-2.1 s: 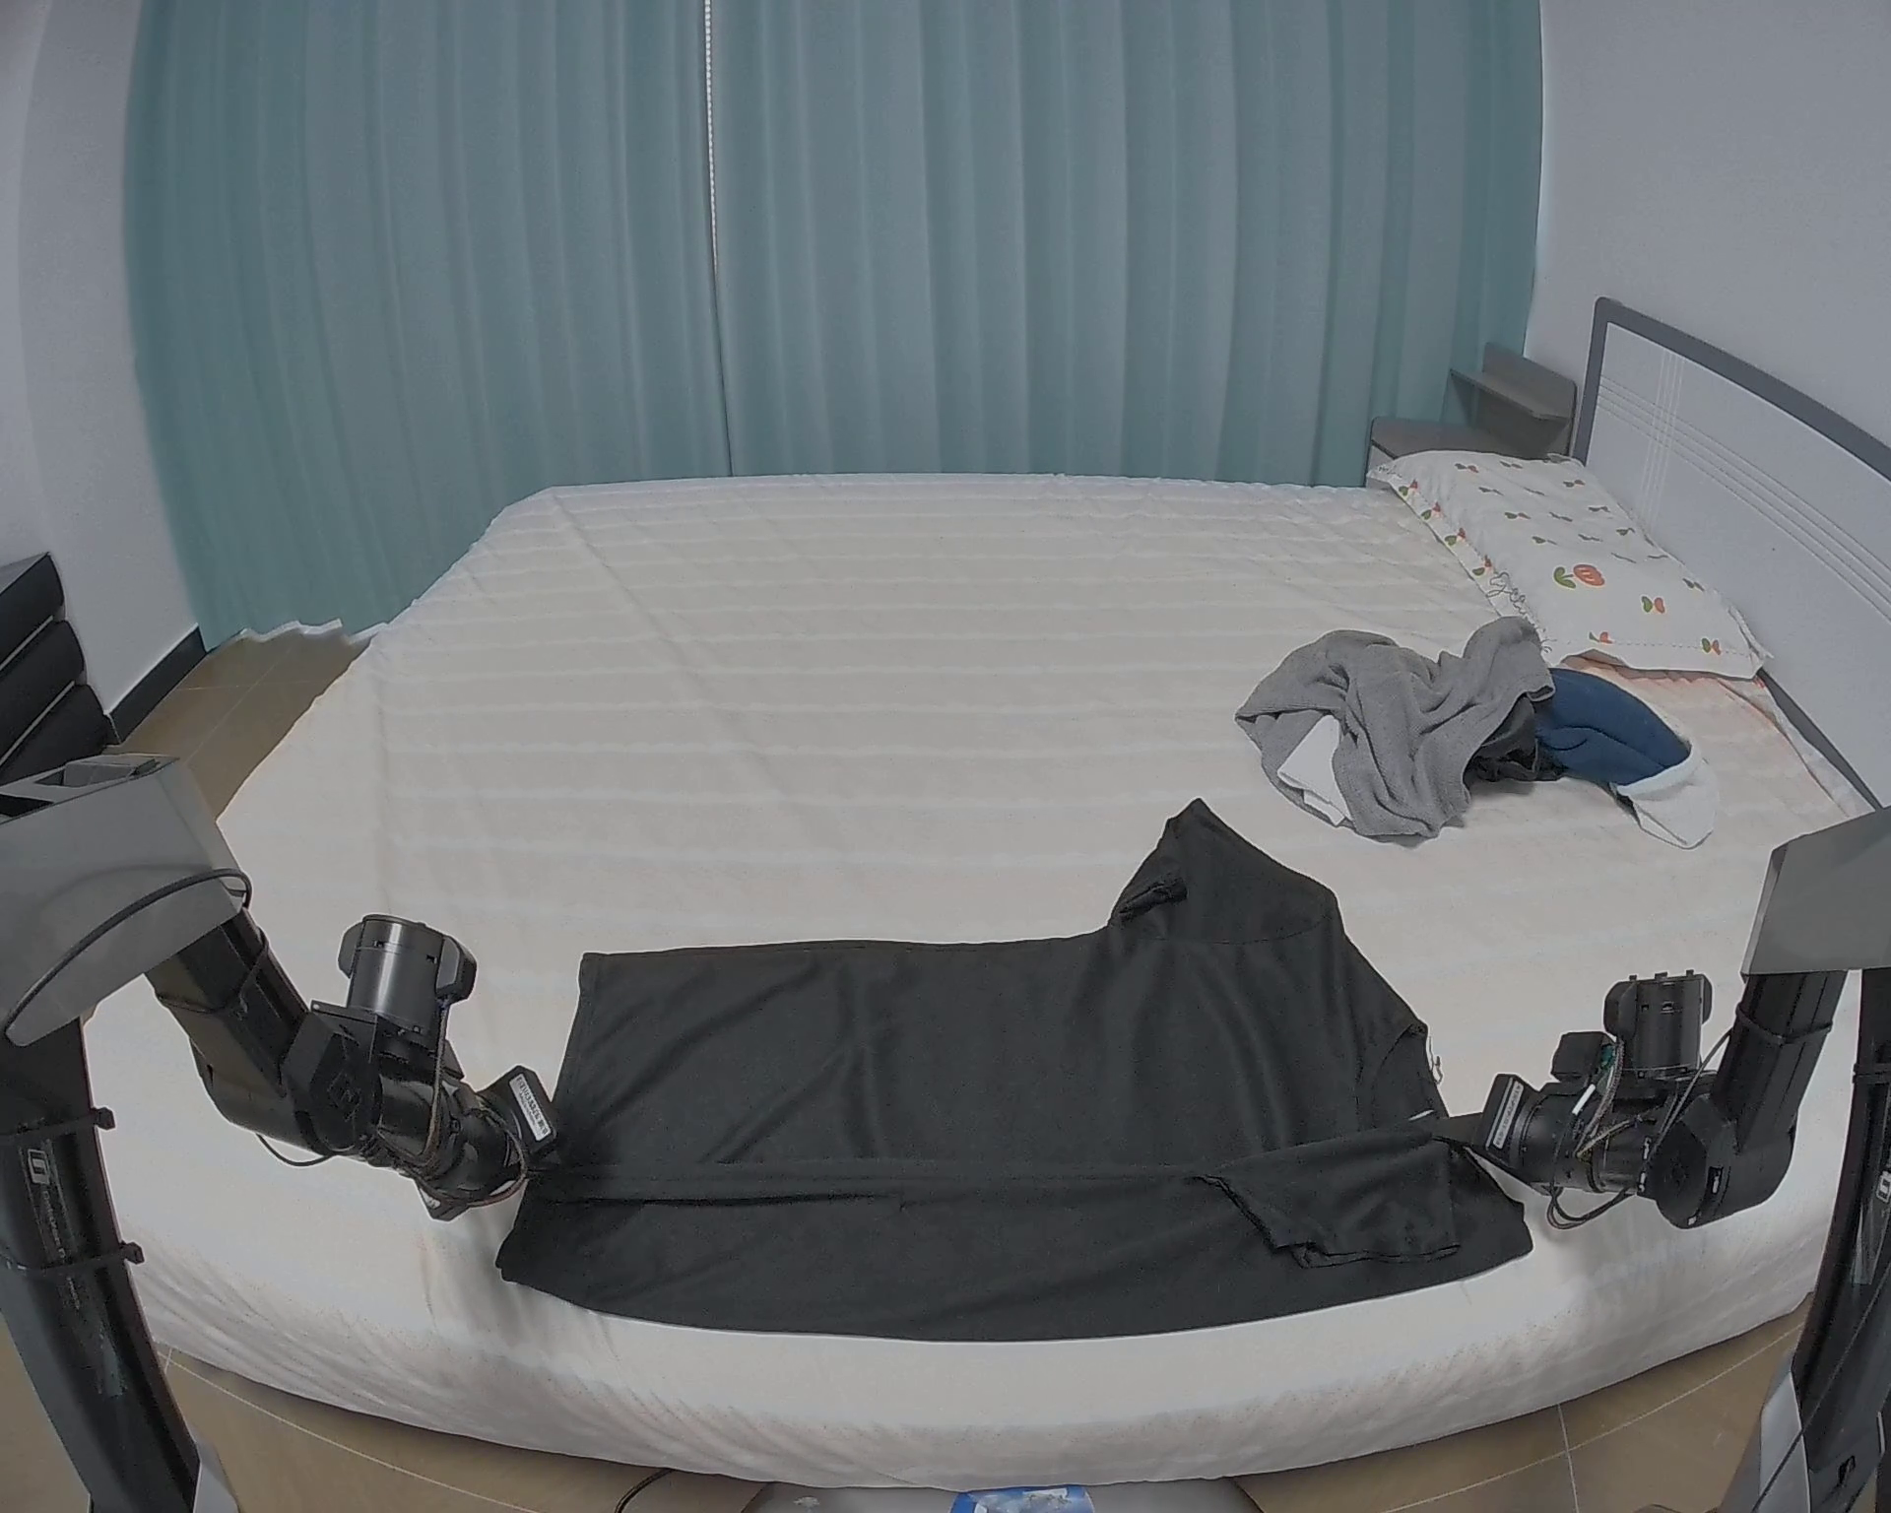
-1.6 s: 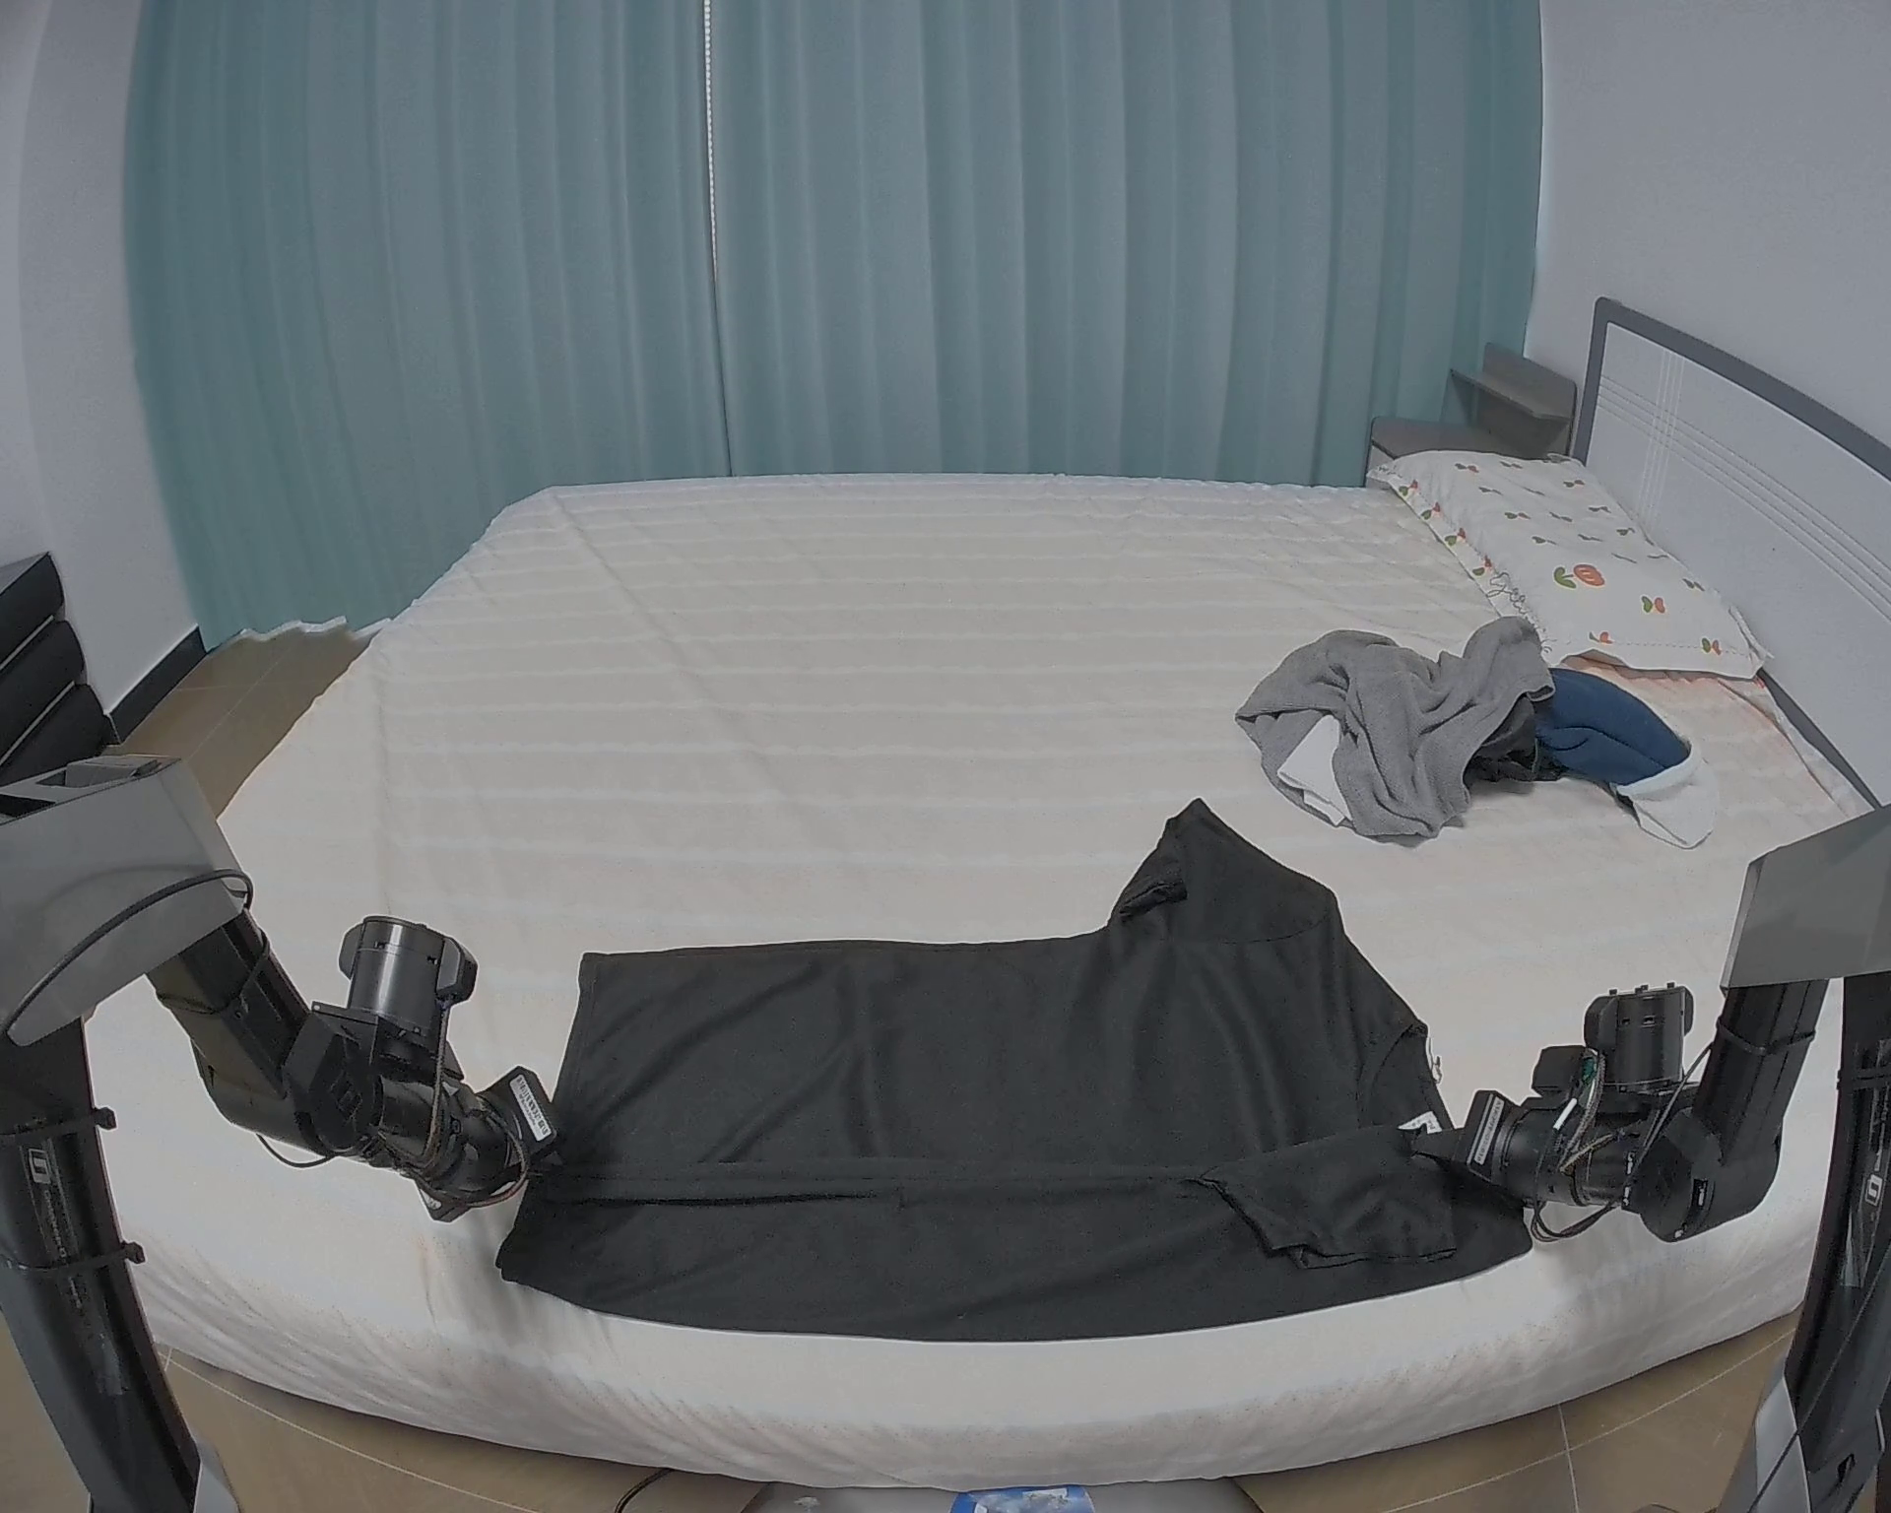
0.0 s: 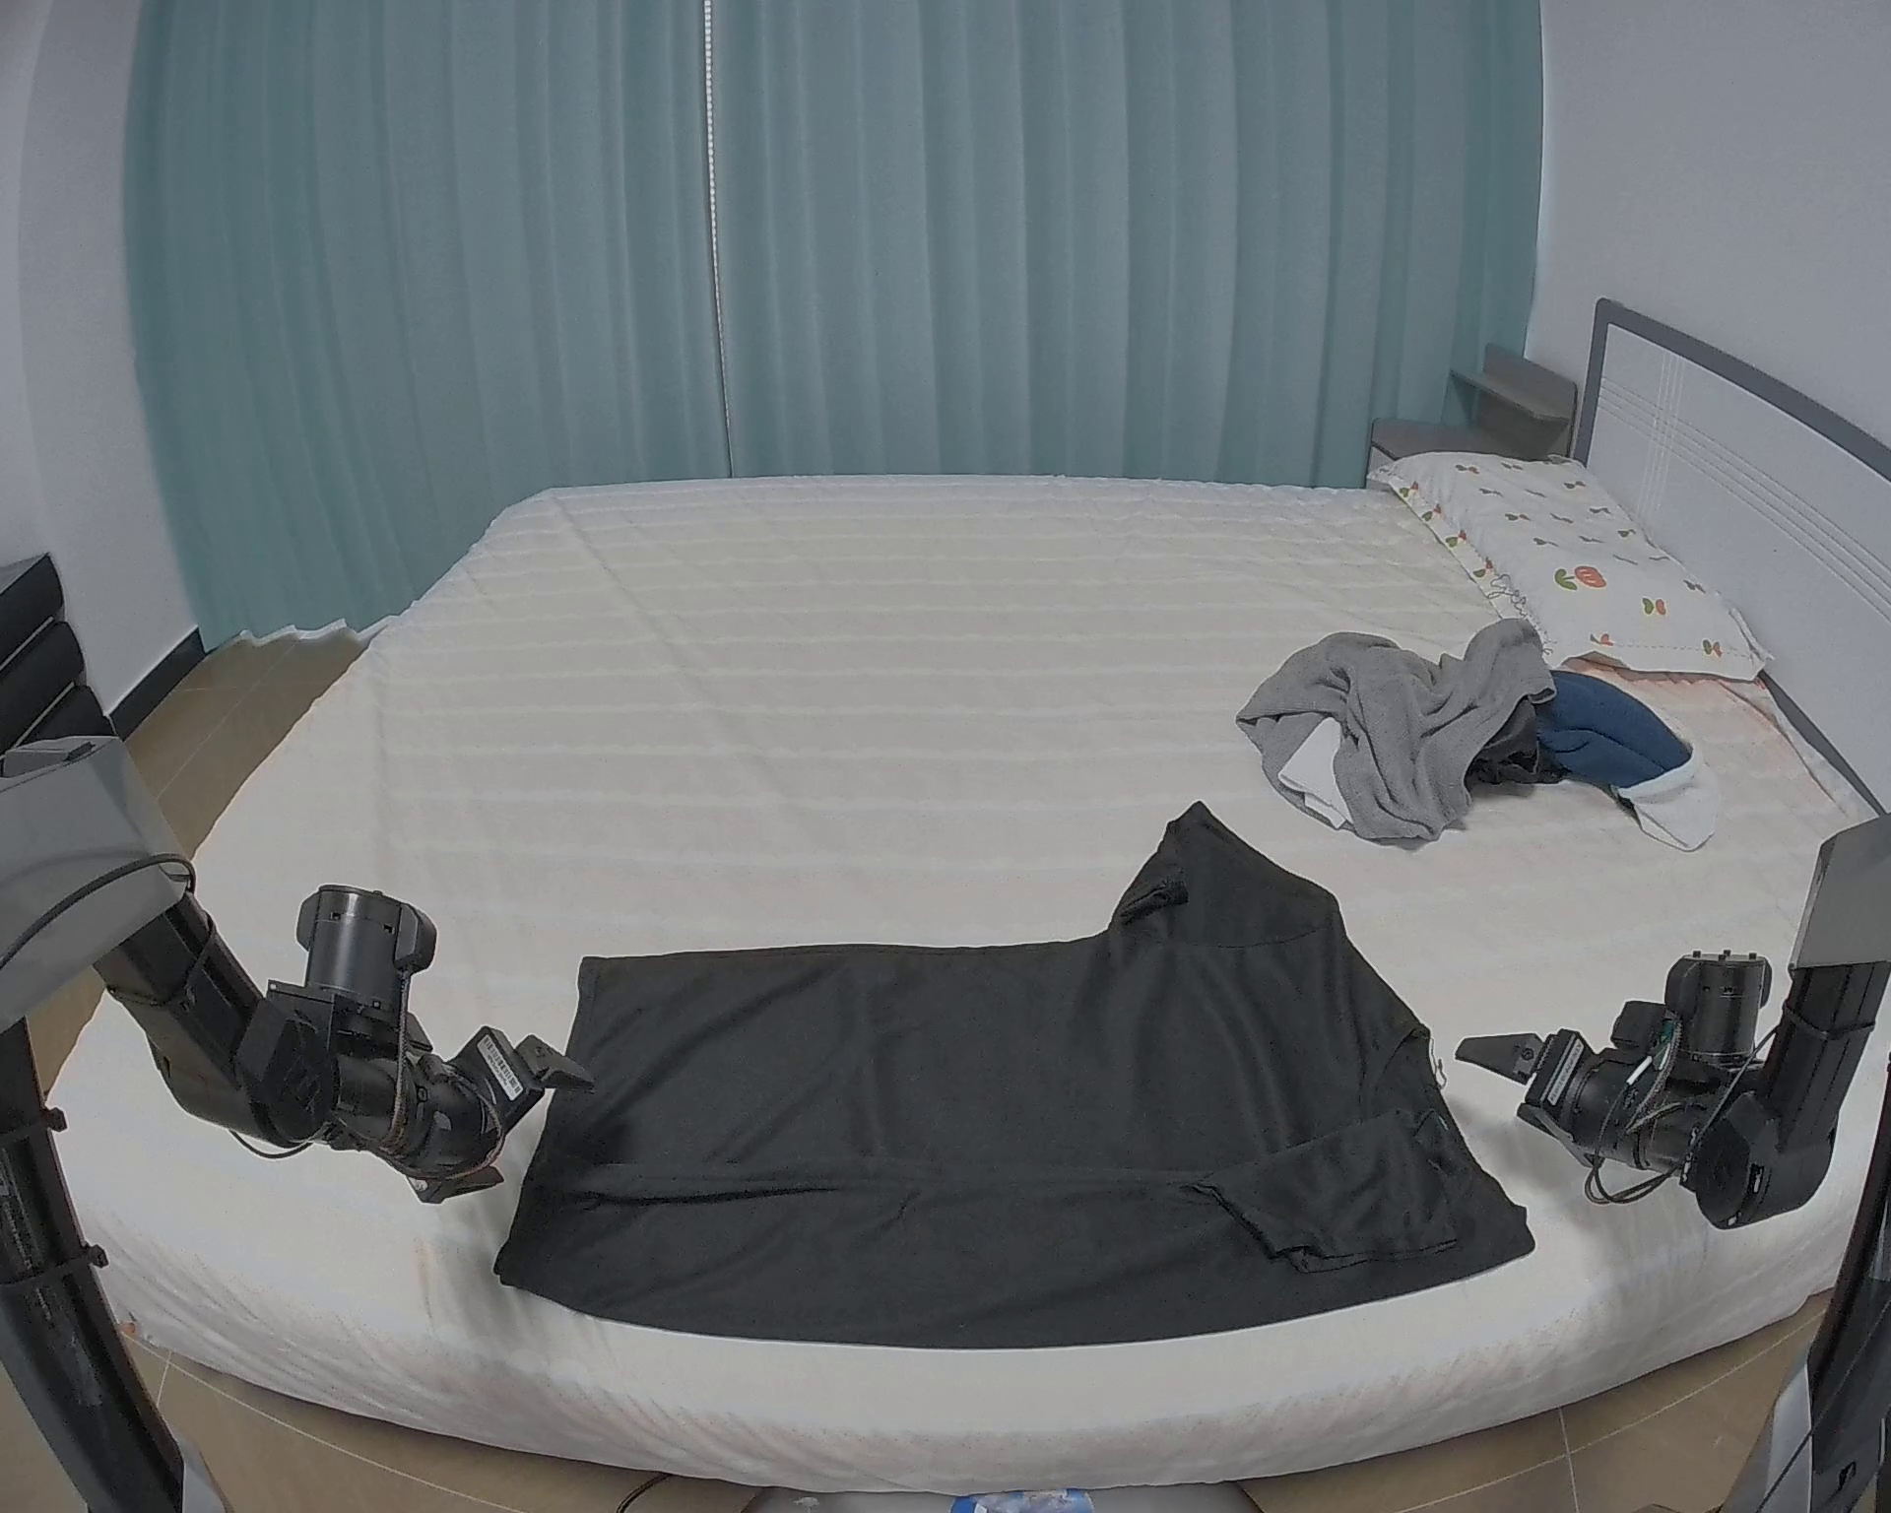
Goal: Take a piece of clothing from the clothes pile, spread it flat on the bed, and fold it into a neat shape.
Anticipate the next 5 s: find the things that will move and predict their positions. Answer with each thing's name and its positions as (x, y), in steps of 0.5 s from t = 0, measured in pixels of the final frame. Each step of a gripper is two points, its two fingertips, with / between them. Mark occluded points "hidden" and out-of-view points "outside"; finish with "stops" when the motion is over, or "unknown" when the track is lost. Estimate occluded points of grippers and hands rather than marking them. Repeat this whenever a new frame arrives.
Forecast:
robot's left gripper: (498, 1174)/(586, 1086) (501, 1148)/(583, 1054) (523, 997)/(596, 898) (573, 990)/(649, 911) (602, 983)/(626, 957) (588, 960)/(593, 954) (587, 946)/(591, 940) (587, 947)/(591, 940) (585, 941)/(590, 935) (569, 926)/(574, 919) (554, 927)/(559, 921)
robot's right gripper: (1467, 1037)/(1526, 1097) (1466, 1037)/(1524, 1097) (1467, 1032)/(1522, 1097) (1457, 1035)/(1512, 1100) (1452, 1037)/(1508, 1102) (1426, 985)/(1484, 1047) (1331, 865)/(1404, 923) (1278, 856)/(1355, 907) (1330, 886)/(1334, 889) (1355, 829)/(1358, 833) (1370, 839)/(1374, 843)

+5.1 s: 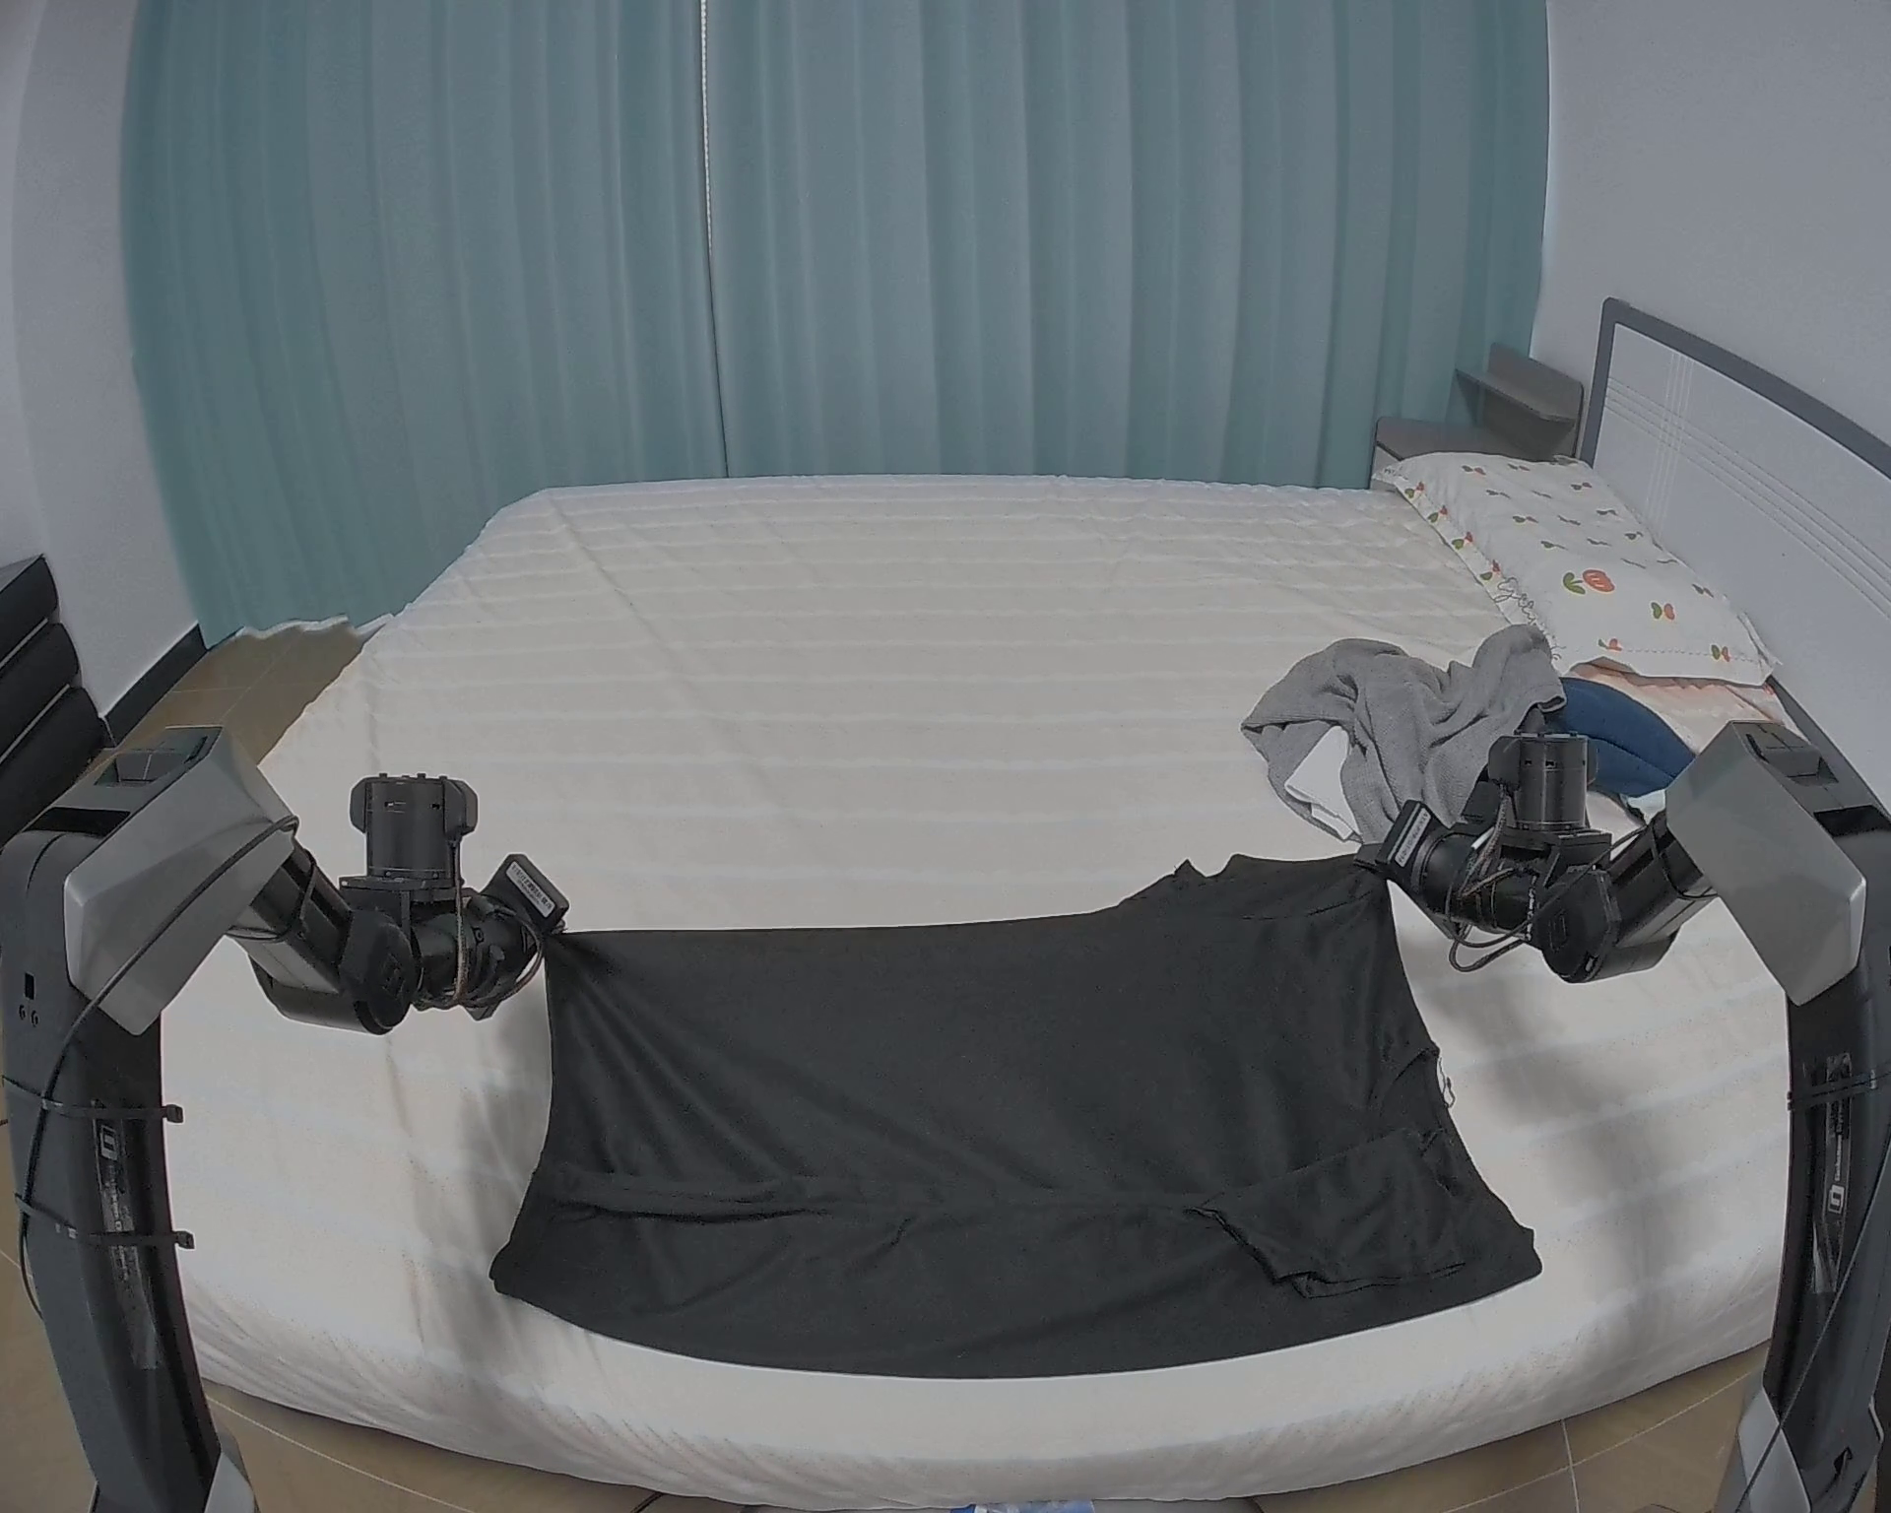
black T-shirt: (1022, 1123) (1021, 1147) (1020, 1171) (1019, 1200) stops
robot's left gripper: (551, 937)/(556, 930) (542, 974)/(548, 969) (531, 1011)/(538, 1008) (520, 1077)/(528, 1076) (532, 1137)/(540, 1138) (518, 1149)/(554, 1152) (475, 1130)/(596, 1137) (506, 1071)/(613, 1025) (563, 1089)/(643, 1046) (568, 1064)/(573, 1061) (546, 1046)/(551, 1042)
robot's right gripper: (1374, 846)/(1377, 850) (1401, 885)/(1404, 889) (1418, 953)/(1422, 957) (1428, 1041)/(1433, 1043) (1433, 1098)/(1438, 1099) (1411, 1099)/(1436, 1102) (1374, 1038)/(1464, 1081) (1375, 1006)/(1445, 1084) (1388, 1016)/(1455, 1095) (1382, 1017)/(1448, 1096) (1375, 998)/(1435, 1084)

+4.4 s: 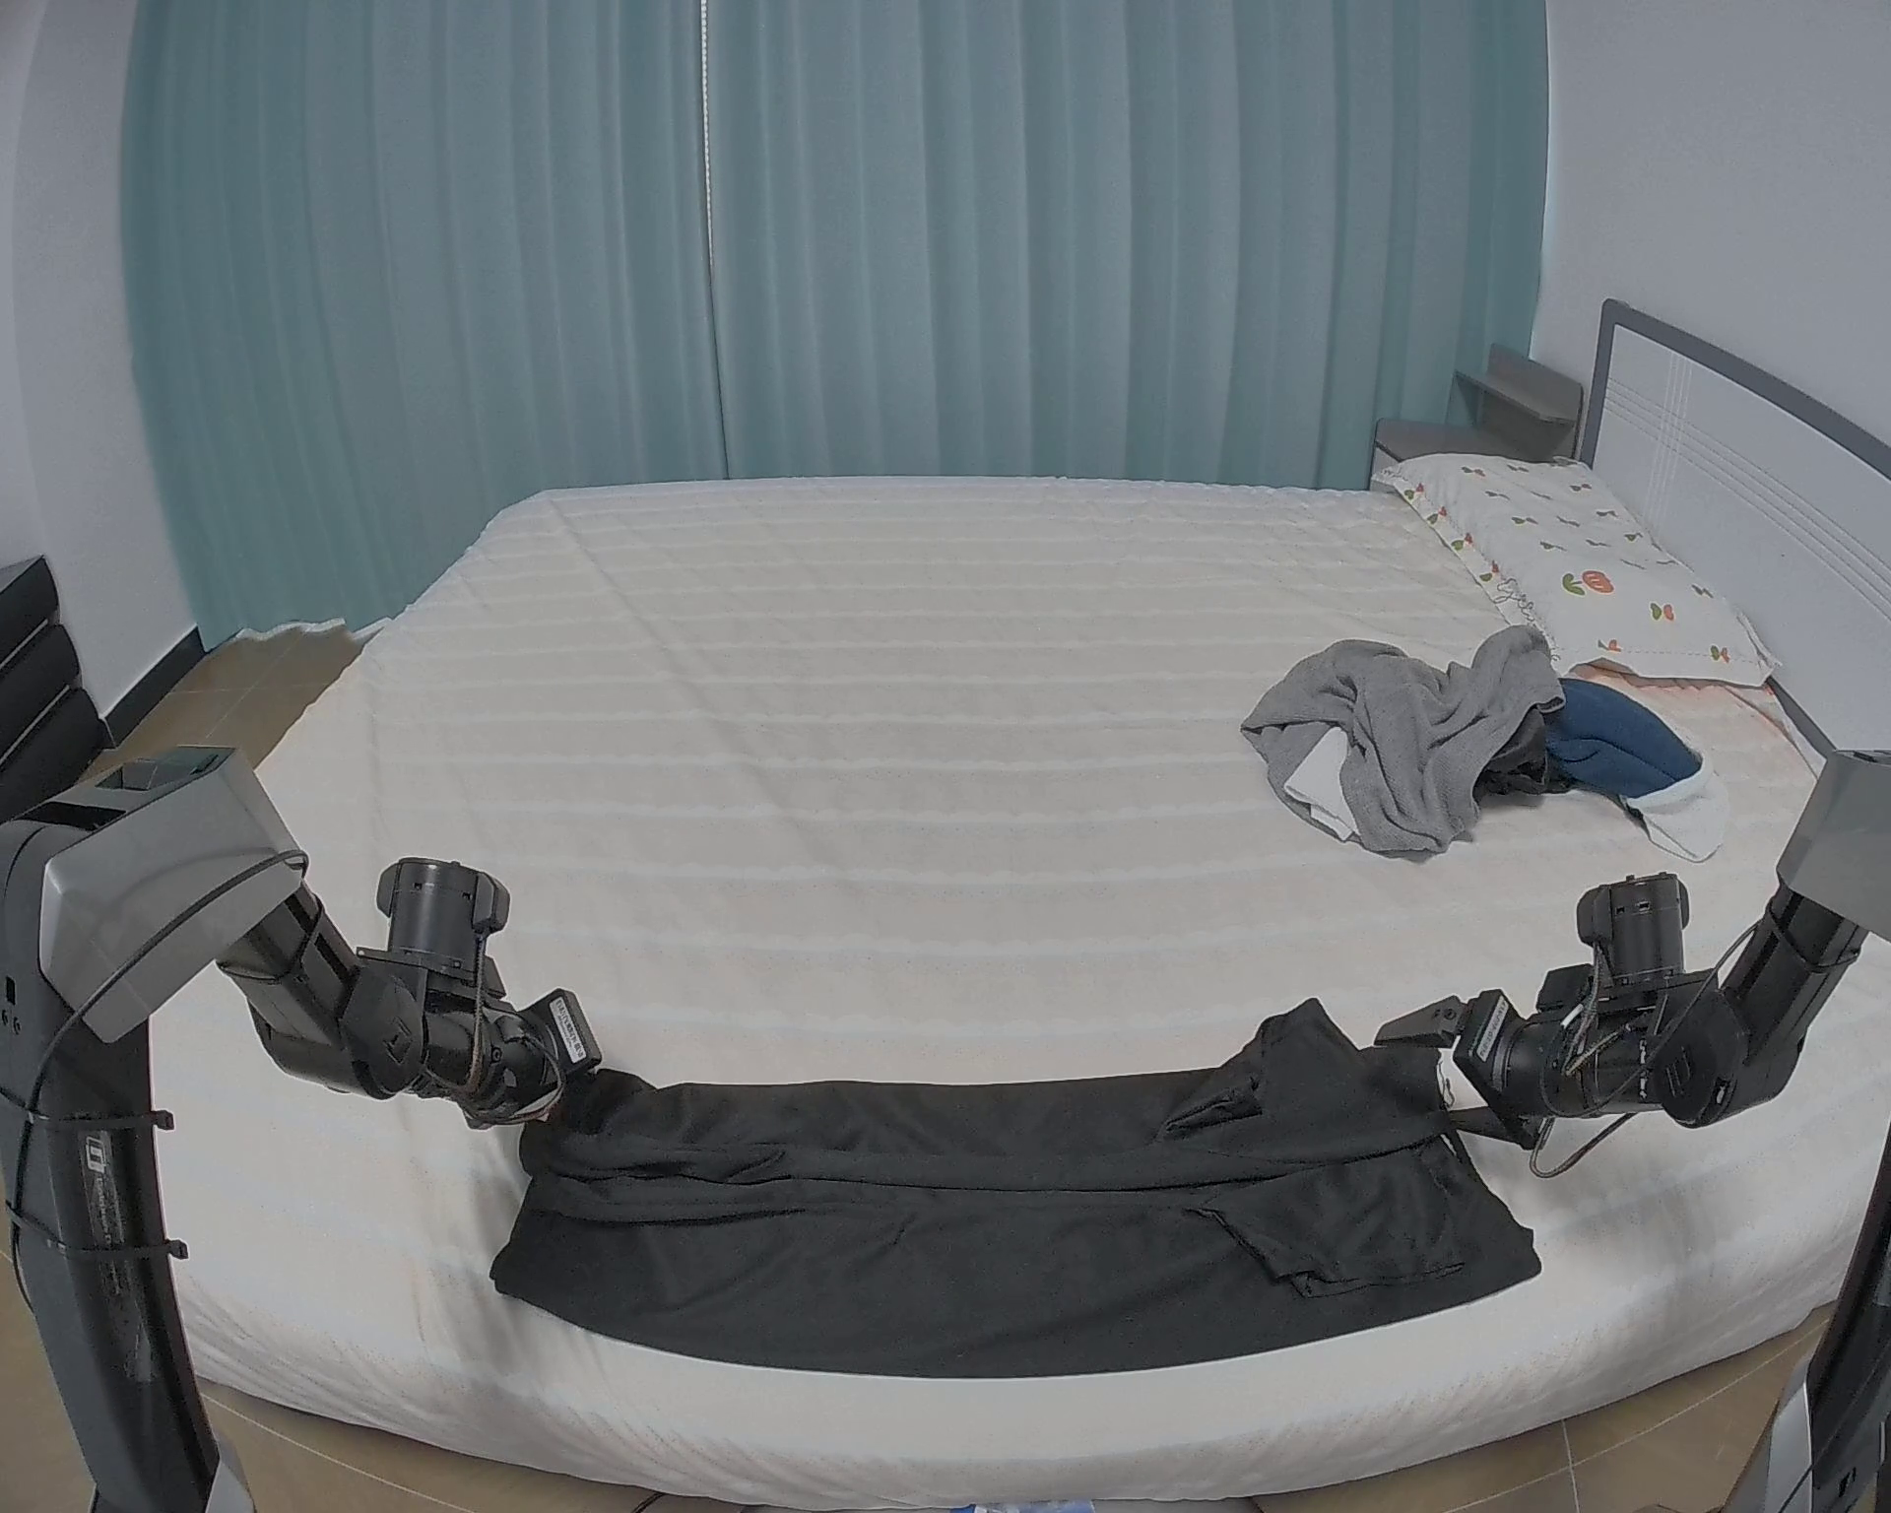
robot's left gripper: (575, 1069)/(581, 1066) (548, 1047)/(553, 1044) (545, 1047)/(551, 1044) (546, 1050)/(552, 1047) (502, 1078)/(600, 1020) stops
robot's right gripper: (1383, 1024)/(1451, 1102) (1377, 998)/(1437, 1084) (1404, 1047)/(1408, 1053) (1416, 1043)/(1424, 1053) (1399, 975)/(1465, 1055) (1325, 1000)/(1414, 1046) (1299, 1039)/(1389, 1080) (1358, 1068)/(1364, 1071) (1398, 1059)/(1403, 1062) (1407, 1100)/(1419, 1104) (1303, 980)/(1392, 1038)

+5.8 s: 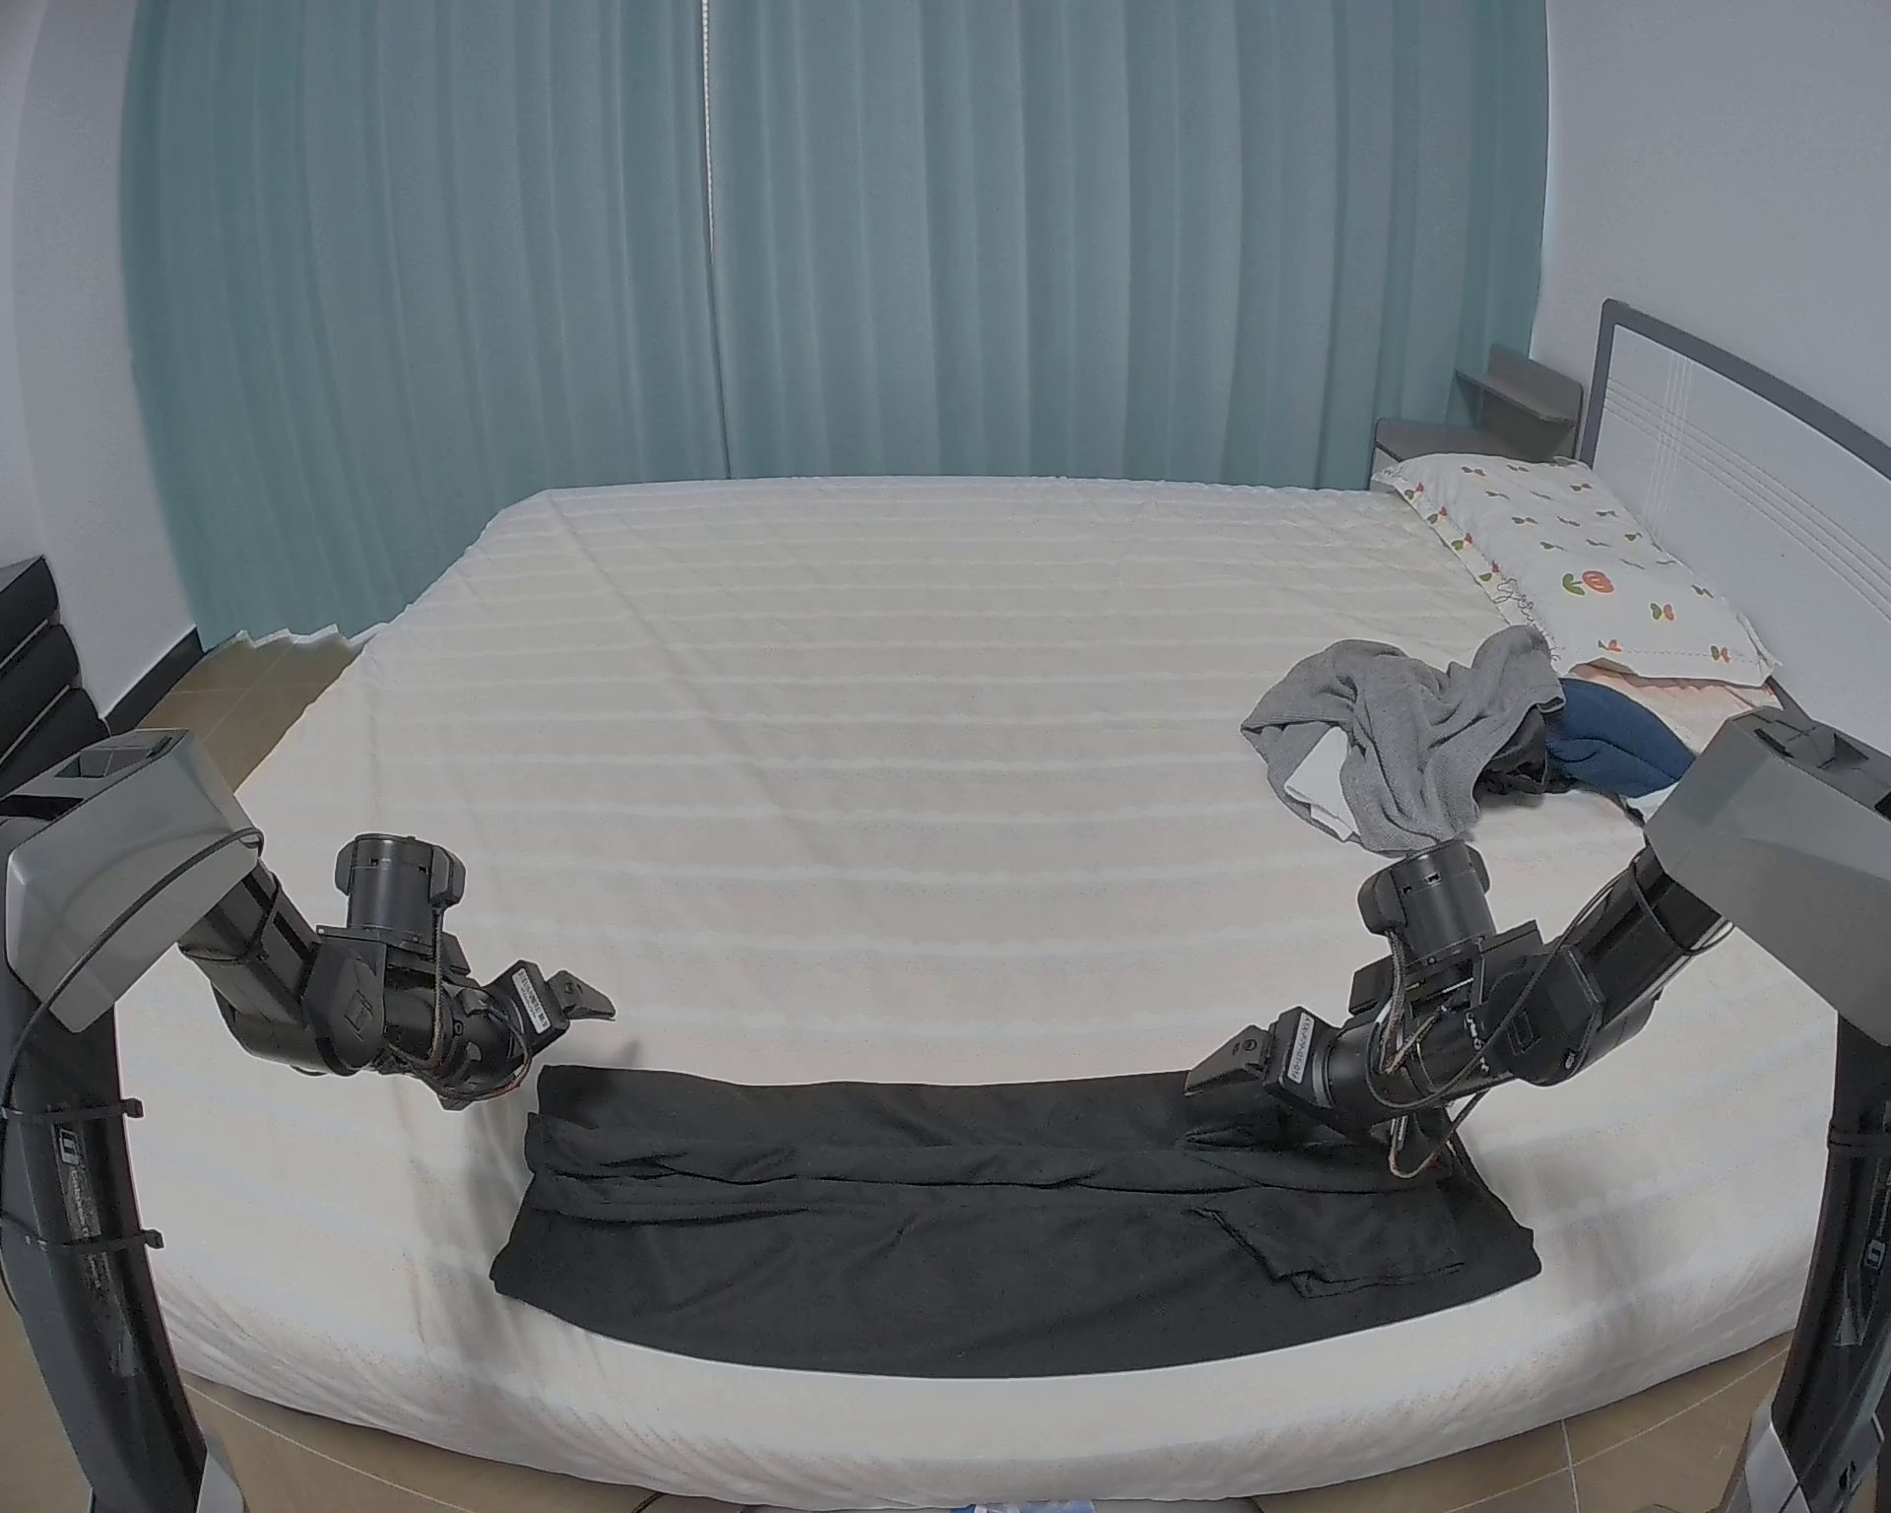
robot's left gripper: (515, 1078)/(607, 1012) (515, 1078)/(607, 1012) (515, 1077)/(607, 1011) (514, 1075)/(606, 1010) (514, 1077)/(606, 1011) (514, 1078)/(606, 1012) (497, 1081)/(590, 1013) (495, 1150)/(594, 1083) (519, 1189)/(611, 1098) (520, 1167)/(610, 1076) (519, 1162)/(605, 1077)
robot's right gripper: (1192, 1069)/(1295, 1126) (1156, 1006)/(1255, 1076) (1124, 991)/(1216, 1060) (1175, 935)/(1262, 1011) (1310, 990)/(1397, 1054) (1359, 1059)/(1381, 1074) (1372, 1072)/(1408, 1096) (1368, 1024)/(1449, 1108) (1394, 1081)/(1473, 1170) (1377, 1098)/(1459, 1185) (1372, 1113)/(1455, 1201)

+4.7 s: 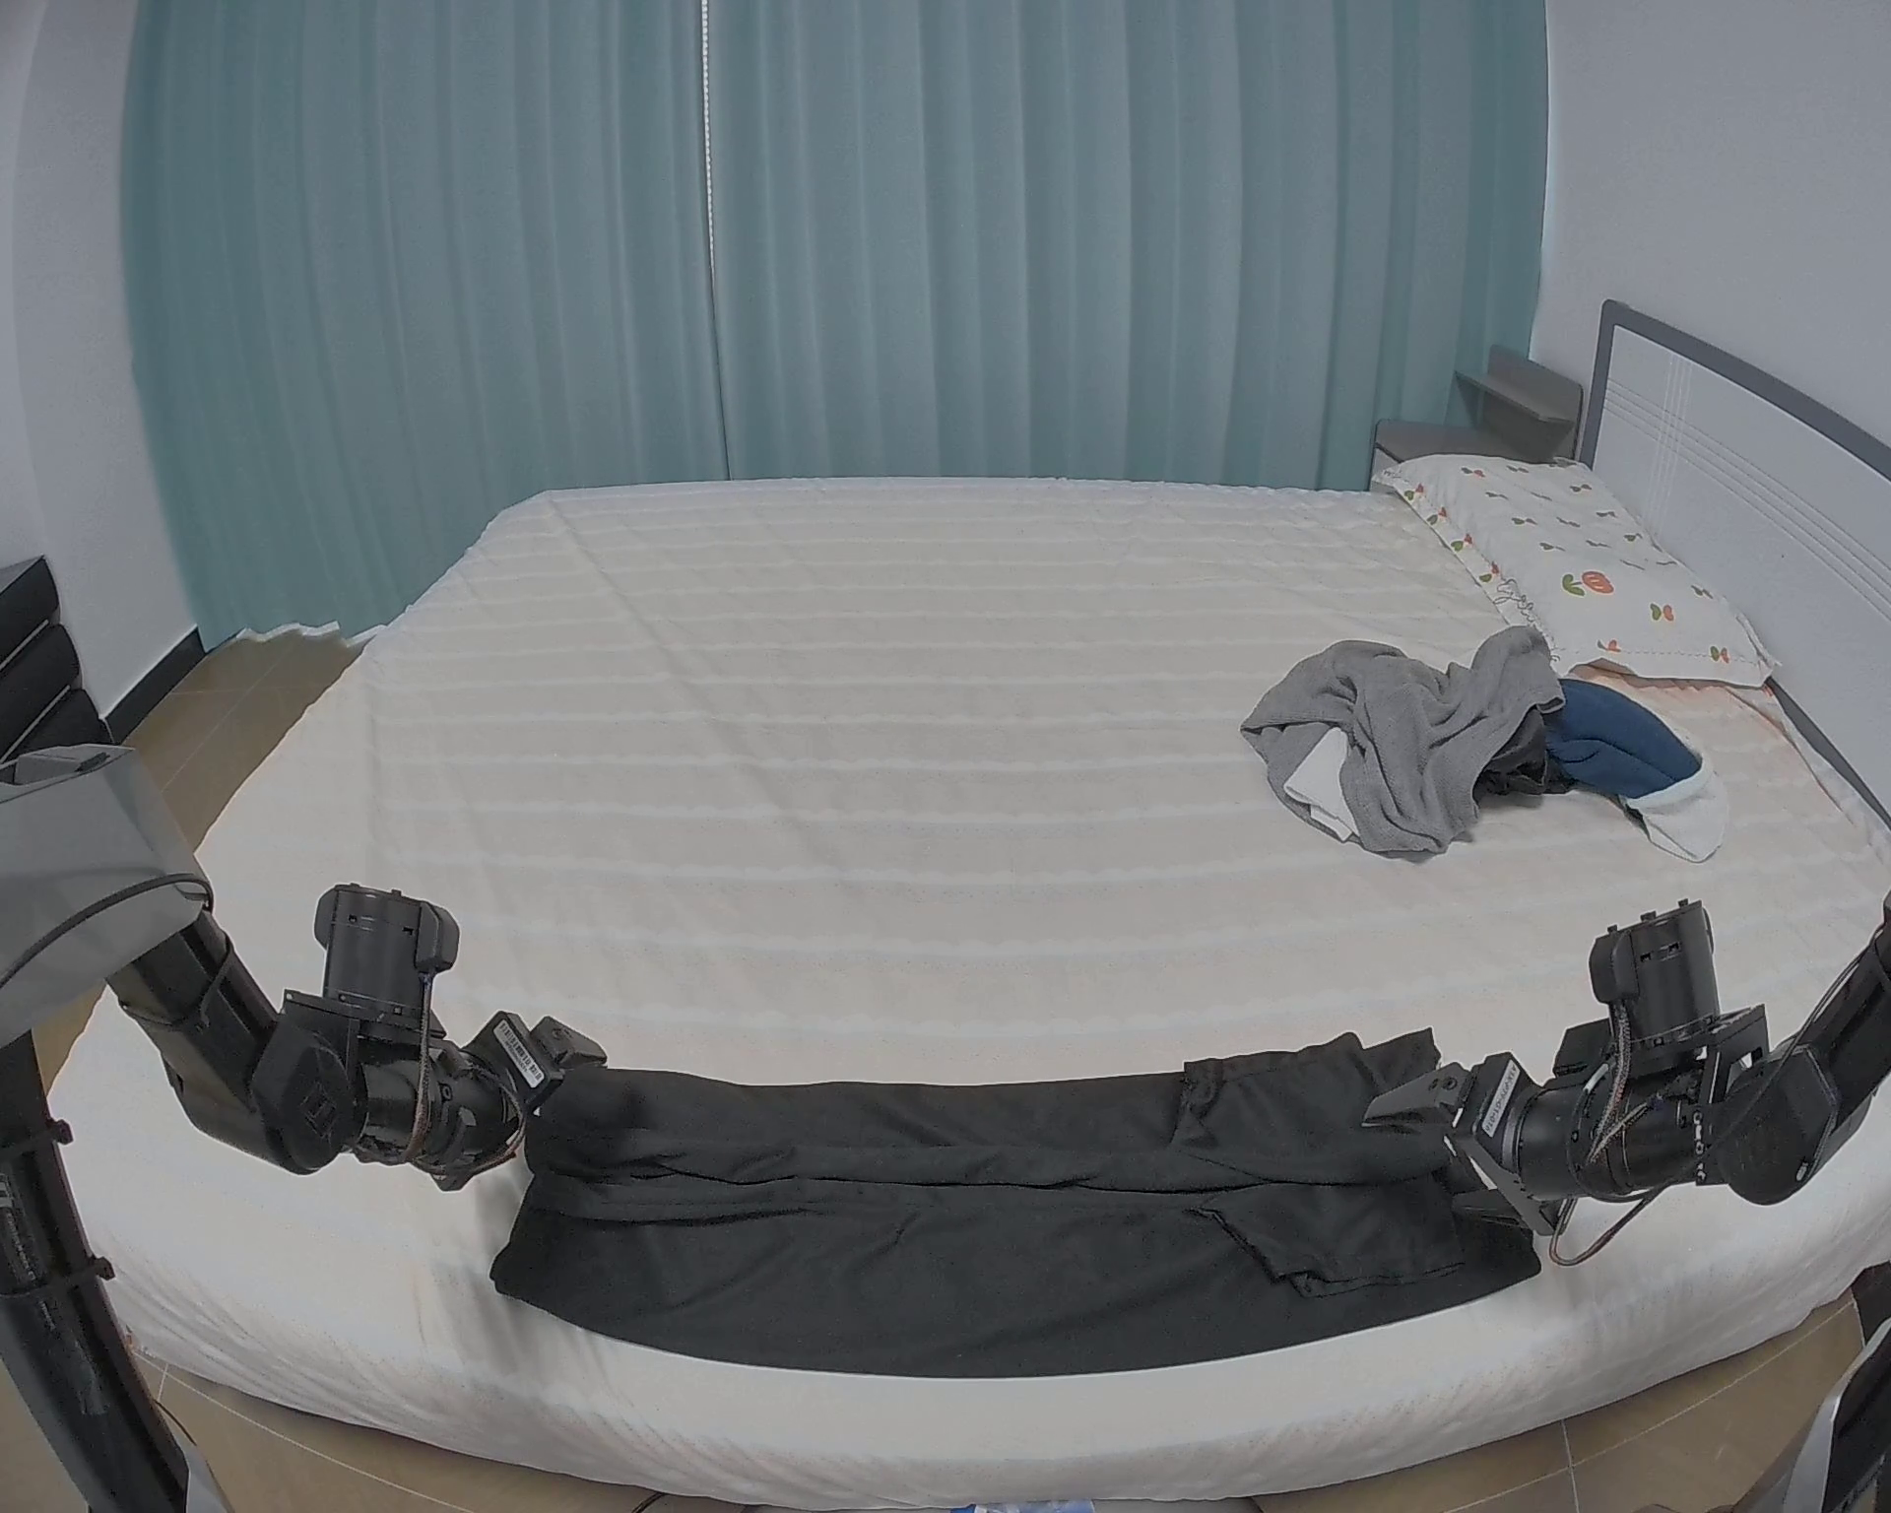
robot's left gripper: (511, 1150)/(599, 1061) (540, 1131)/(577, 1095) (540, 1083)/(545, 1077) (525, 1001)/(529, 994) (524, 1001)/(528, 994) (523, 994)/(527, 987) (503, 940)/(507, 933) (501, 1061)/(506, 1056) (508, 1153)/(514, 1148) (521, 1179)/(529, 1174) (474, 1221)/(572, 1153)
robot's right gripper: (1374, 1104)/(1457, 1190) (1372, 1115)/(1454, 1204) (1356, 1104)/(1434, 1203) (1332, 1097)/(1411, 1199) (1322, 1072)/(1391, 1172) (1354, 1101)/(1358, 1107) (1360, 937)/(1364, 943) (1388, 1049)/(1393, 1054) (1378, 1125)/(1384, 1129) (1369, 1143)/(1380, 1152) (1358, 1035)/(1446, 1125)

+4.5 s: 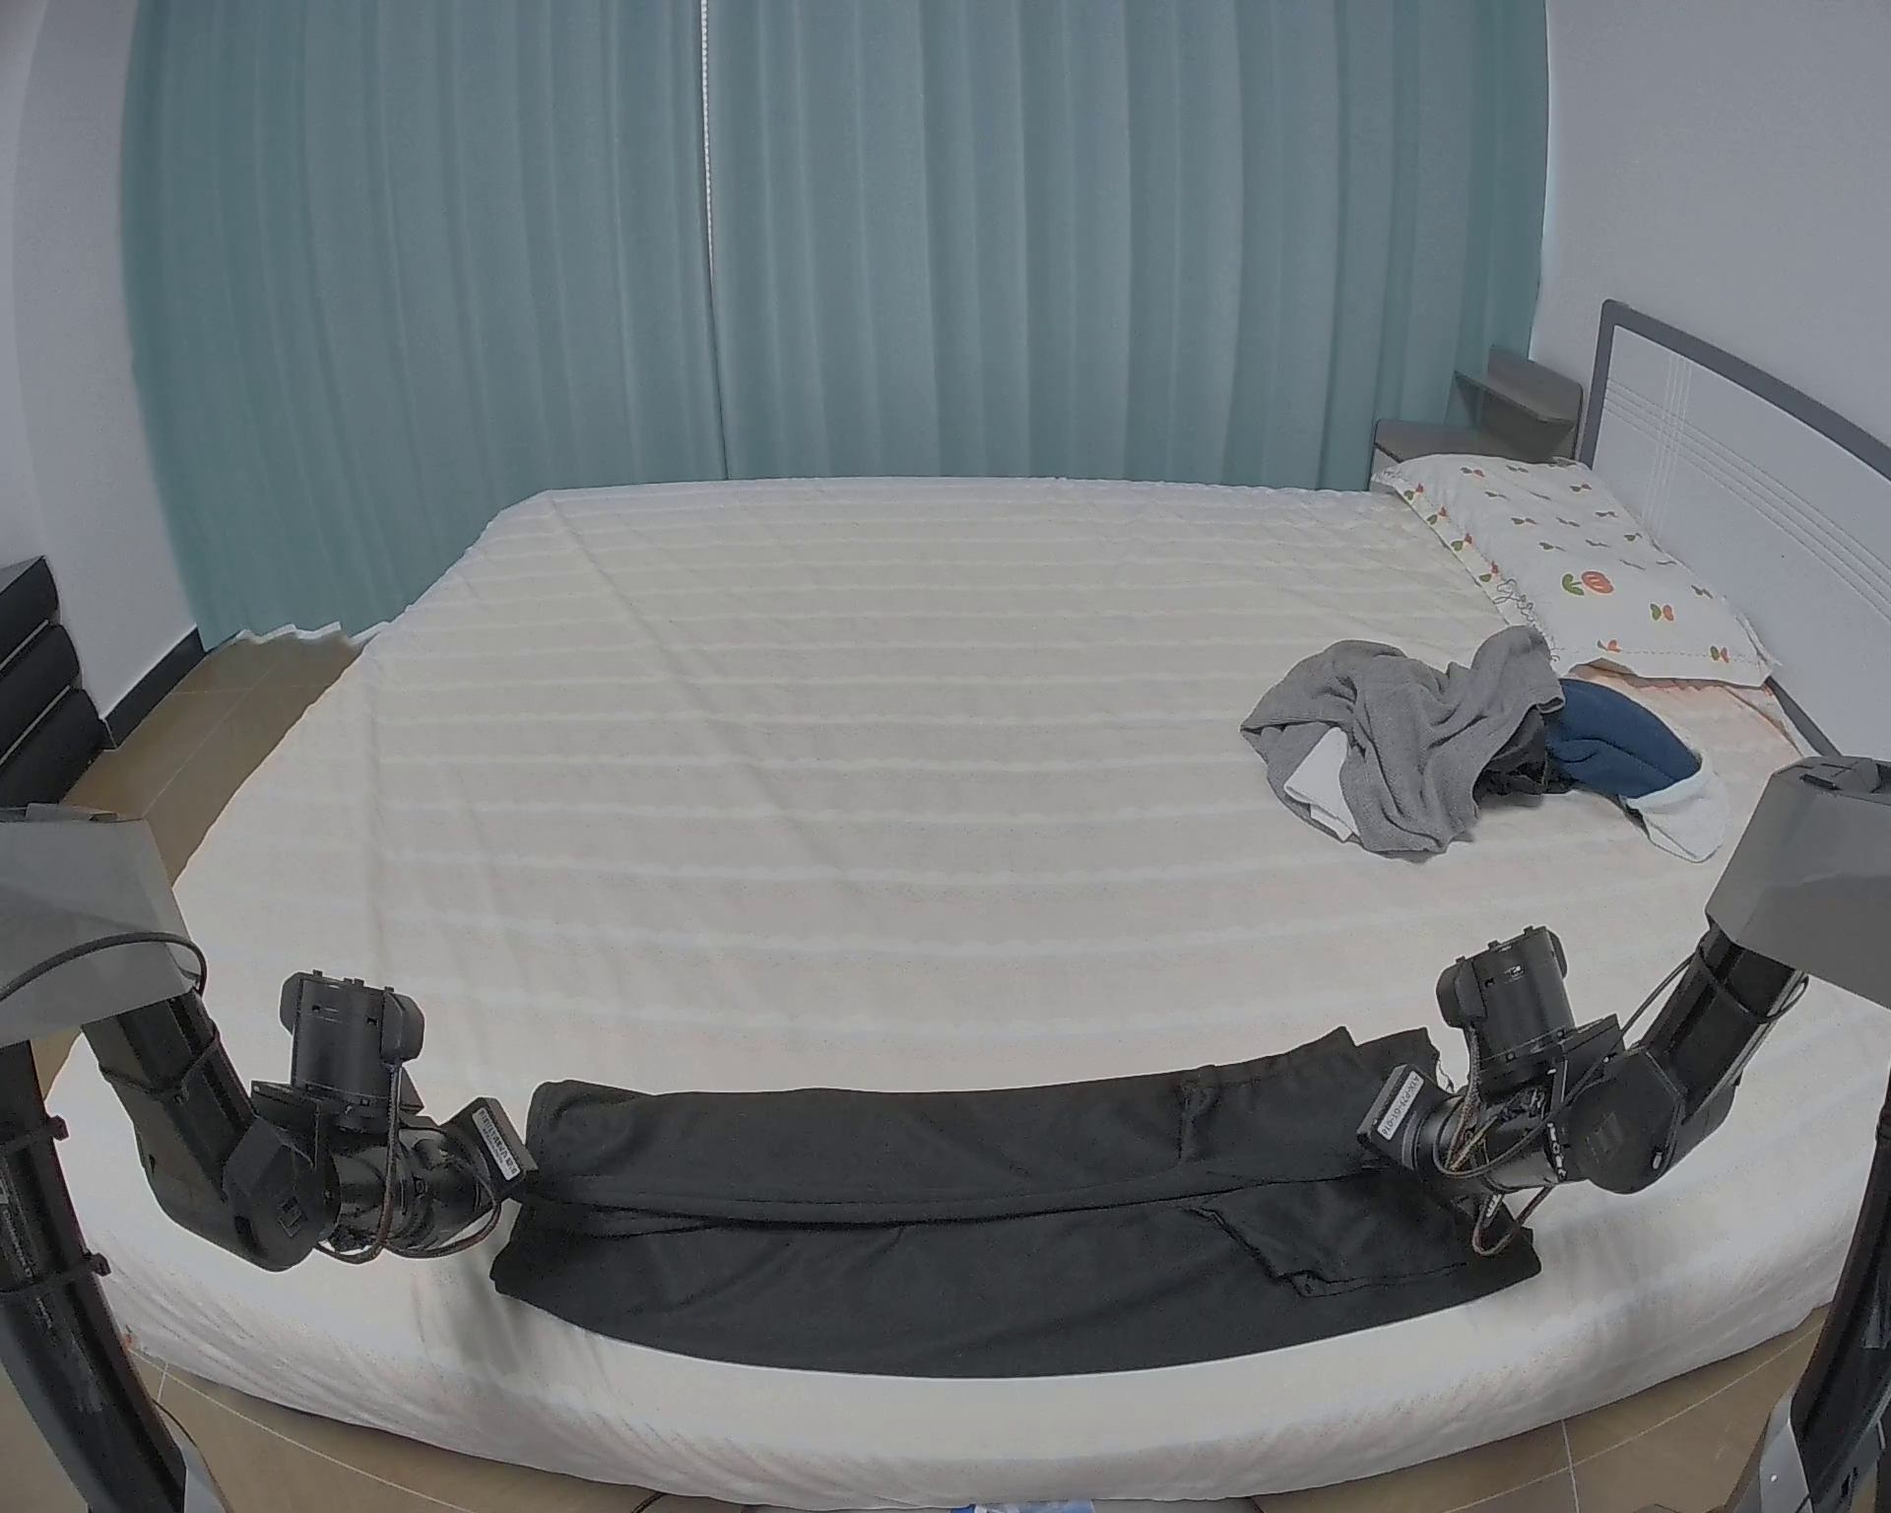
black T-shirt: (1016, 1218) (1016, 1218) (1016, 1218) (1016, 1218) (1016, 1218) (1016, 1218) (1016, 1214) (1016, 1214) (1016, 1214) (1016, 1209) (1037, 1156)
robot's left gripper: (521, 1179)/(529, 1174) (474, 1221)/(572, 1153) (465, 1206)/(552, 1128) (464, 1196)/(543, 1109) (501, 1108)/(577, 1021) (558, 1074)/(570, 1063) (543, 1055)/(547, 1050) (514, 1098)/(580, 1020) (503, 1118)/(574, 1028) (483, 1137)/(556, 1055) (504, 1185)/(587, 1111)
robot's right gripper: (1369, 1143)/(1380, 1152) (1358, 1035)/(1446, 1125) (1381, 1031)/(1459, 1122) (1427, 1084)/(1446, 1109) (1466, 1108)/(1469, 1114) (1469, 1099)/(1473, 1105) (1461, 1092)/(1463, 1098) (1438, 1087)/(1478, 1162) (1484, 1038)/(1528, 1140) (1500, 1040)/(1539, 1144) (1503, 1041)/(1535, 1147)

